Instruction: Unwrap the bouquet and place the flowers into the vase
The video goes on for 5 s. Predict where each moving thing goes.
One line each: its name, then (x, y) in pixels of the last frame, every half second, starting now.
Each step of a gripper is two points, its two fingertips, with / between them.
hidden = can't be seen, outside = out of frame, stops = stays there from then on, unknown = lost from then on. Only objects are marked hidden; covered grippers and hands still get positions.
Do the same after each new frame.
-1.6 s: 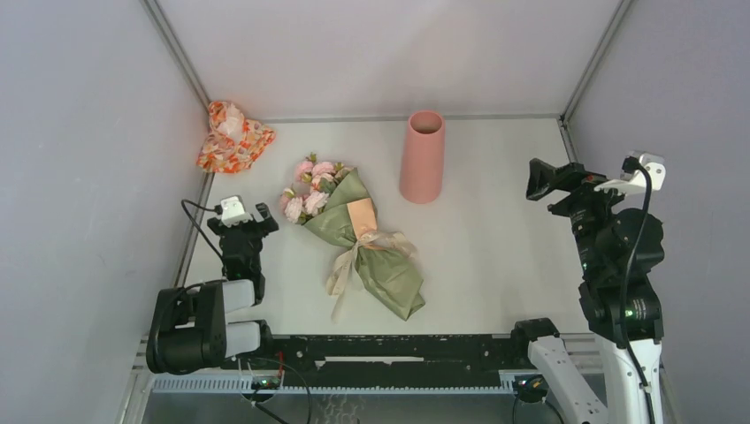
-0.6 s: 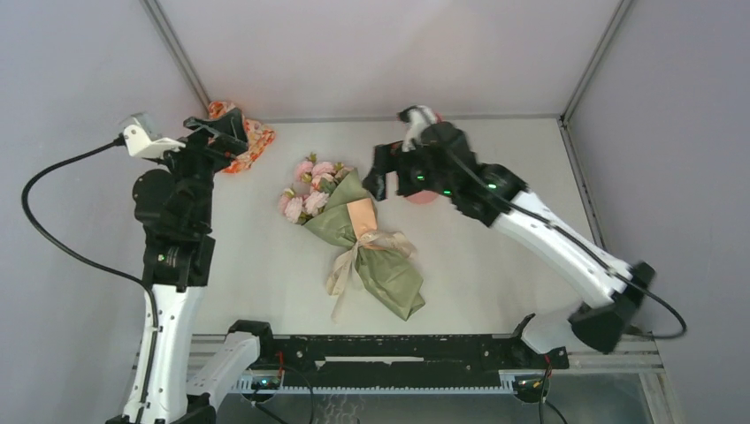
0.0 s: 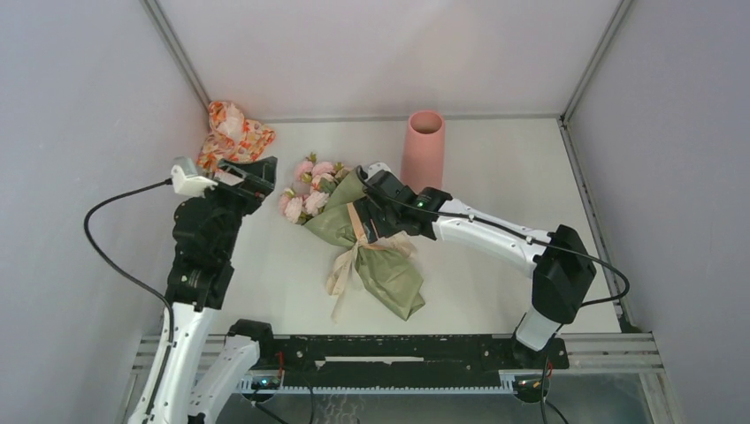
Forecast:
robot's left gripper: (255, 178)/(273, 159) (307, 233)/(338, 224) (319, 252)/(351, 243) (337, 266)/(368, 259) (340, 264)/(373, 258) (319, 242)/(356, 236) (333, 245)/(362, 242) (358, 274)/(372, 274) (353, 271)/(366, 270) (352, 272)/(356, 272) (348, 271)/(348, 271)
robot's right gripper: (368, 232)/(390, 222) (387, 216)/(414, 207) (394, 224)/(422, 216) (397, 218)/(425, 211) (407, 217)/(435, 211) (408, 215)/(435, 210) (410, 216)/(437, 211) (410, 216)/(437, 211) (408, 216)/(435, 211) (408, 216)/(434, 211) (400, 223)/(425, 218)

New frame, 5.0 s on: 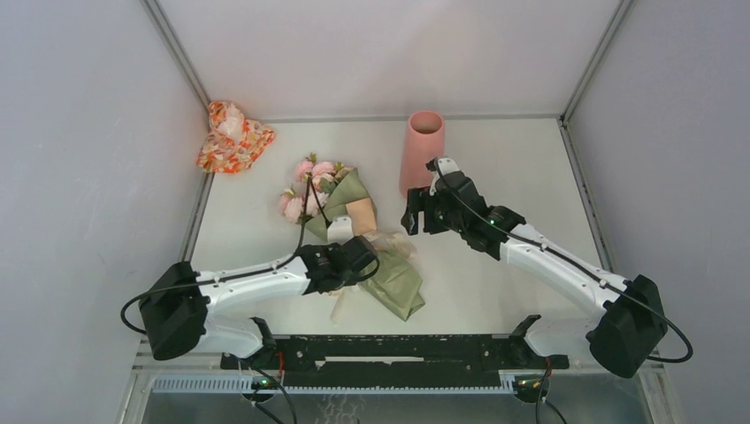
bouquet of pink flowers in green paper: (355, 234) (347, 239) (338, 243) (330, 247) (324, 248) (323, 248) (324, 246) (325, 247) (333, 239) (345, 225) (348, 226)
cream ribbon: (363, 253) (351, 257) (339, 262) (327, 266) (316, 256) (316, 232) (323, 210) (298, 203) (295, 211) (310, 229) (300, 239)
robot's left gripper: (351, 272)/(351, 272) (329, 262)/(329, 262) (307, 256)/(307, 256) (291, 238)/(291, 238) (298, 161)/(298, 161) (323, 83)/(323, 83) (339, 59)/(339, 59) (231, 42)/(231, 42) (219, 77)/(219, 77) (171, 151)/(171, 151) (101, 226)/(101, 224)
robot's right gripper: (402, 221)/(428, 216) (384, 241)/(407, 234) (380, 247)/(402, 241) (370, 252)/(390, 244) (367, 256)/(388, 247) (371, 250)/(392, 240) (372, 251)/(393, 241) (347, 288)/(365, 275) (351, 285)/(351, 285) (386, 253)/(386, 253) (382, 247)/(394, 242)

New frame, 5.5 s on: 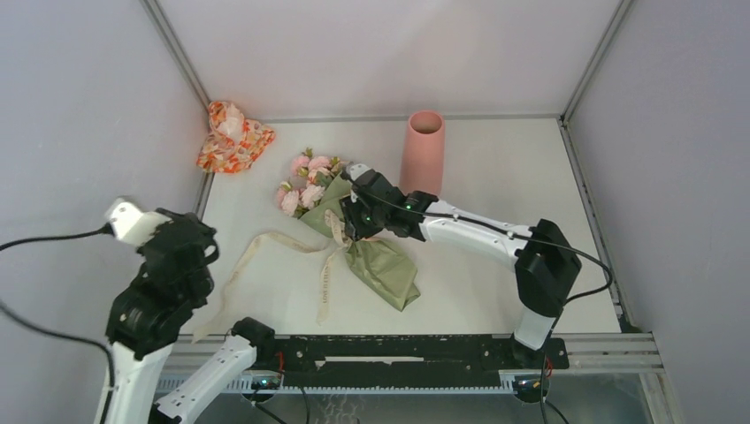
bouquet of pink flowers in green paper: (348, 226) (348, 226) (348, 226) (348, 226) (348, 226) (348, 226) (351, 225) (370, 221) (356, 244) stops
cream ribbon: (299, 251) (299, 251) (299, 251) (299, 251) (299, 251) (299, 250) (307, 248) (342, 241) (332, 252) (333, 255) (337, 255)
robot's left gripper: (186, 218)/(190, 213) (207, 229)/(211, 225) (233, 235)/(236, 233) (233, 235)/(236, 232) (234, 237)/(237, 234) (236, 238)/(239, 236) (247, 238)/(250, 236) (277, 233)/(280, 231) (280, 228)/(282, 227) (303, 232)/(303, 232) (332, 245)/(332, 245)
robot's right gripper: (346, 233)/(356, 228) (327, 236)/(336, 231) (342, 241)/(352, 235) (342, 245)/(351, 241) (333, 241)/(334, 240) (334, 245)/(341, 241) (345, 236)/(345, 236) (381, 205)/(381, 205) (354, 236)/(354, 236) (375, 233)/(379, 233) (371, 255)/(380, 252)

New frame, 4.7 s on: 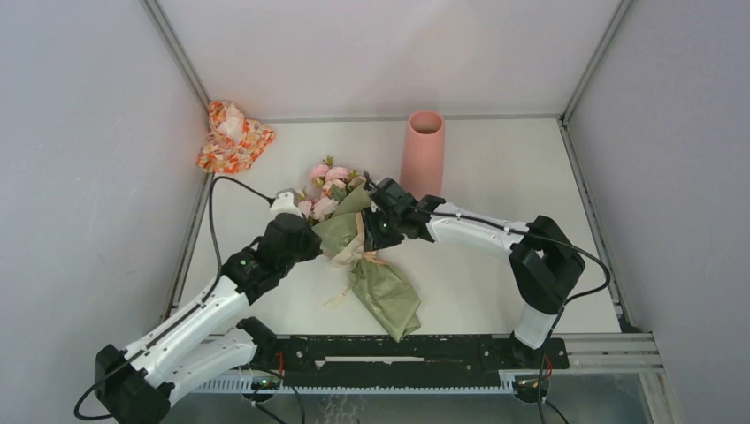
robot's left gripper: (319, 239)/(319, 239) (338, 248)/(338, 248) (353, 250)/(353, 250) (362, 258)/(362, 258) (365, 261)/(365, 261) (360, 262)/(360, 262) (358, 264)/(358, 264) (355, 262)/(355, 262) (354, 262)/(354, 262) (345, 267)/(345, 267) (321, 270)/(321, 270)
robot's right gripper: (366, 247)/(376, 244) (371, 253)/(379, 250) (377, 222)/(385, 221) (377, 232)/(386, 231) (374, 252)/(382, 249) (378, 259)/(386, 257) (364, 266)/(373, 263) (362, 263)/(362, 263) (367, 255)/(367, 255) (372, 253)/(372, 253) (377, 255)/(384, 253)

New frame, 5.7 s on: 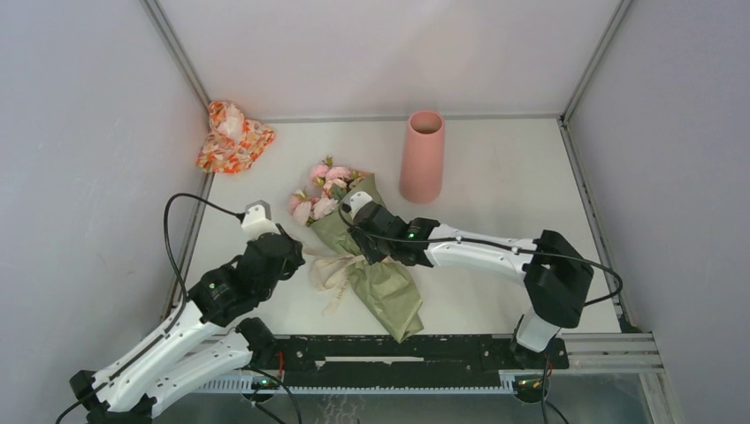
bouquet of pink flowers in green paper: (361, 245) (361, 245) (361, 245) (358, 242) (357, 241) (352, 244) (352, 246) (350, 250) (346, 257) stops
robot's left gripper: (297, 244)/(299, 243) (293, 248)/(295, 248) (292, 249)/(293, 248) (291, 251)/(293, 250) (307, 252)/(310, 251) (321, 253)/(329, 251) (334, 246)/(342, 245) (337, 245)/(343, 244) (337, 196)/(345, 195) (315, 167)/(323, 165) (246, 202)/(259, 196)
robot's right gripper: (363, 252)/(371, 246) (358, 256)/(365, 249) (360, 265)/(366, 257) (359, 259)/(359, 259) (351, 244)/(351, 244) (350, 241)/(350, 241) (349, 248)/(349, 248) (349, 246)/(349, 246) (351, 251)/(351, 251) (380, 257)/(380, 257) (376, 248)/(387, 241)

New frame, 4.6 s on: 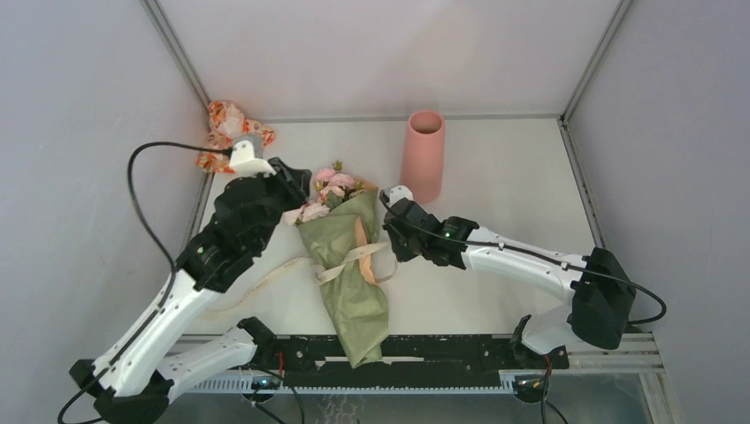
bouquet of pink flowers in green paper: (345, 259) (345, 259) (345, 259) (345, 259) (345, 259) (345, 259) (345, 259) (356, 255) (367, 253) stops
cream ribbon: (320, 268) (320, 268) (320, 268) (319, 268) (318, 266) (320, 258) (321, 251) (350, 243) (363, 243) stops
robot's left gripper: (299, 173)/(307, 171) (230, 210)/(243, 203) (217, 224)/(232, 216) (214, 226)/(229, 217) (213, 227)/(228, 218) (213, 227)/(227, 218) (222, 228)/(237, 220) (264, 226)/(280, 221) (333, 236)/(347, 238) (365, 225)/(375, 230) (376, 232)/(383, 237)
robot's right gripper: (394, 249)/(396, 248) (347, 249)/(357, 239) (330, 280)/(337, 268) (327, 275)/(334, 264) (332, 270)/(336, 263) (334, 253)/(334, 253) (346, 222)/(346, 222) (409, 201)/(409, 201) (414, 204)/(414, 204) (409, 202)/(409, 202) (408, 203)/(408, 203)

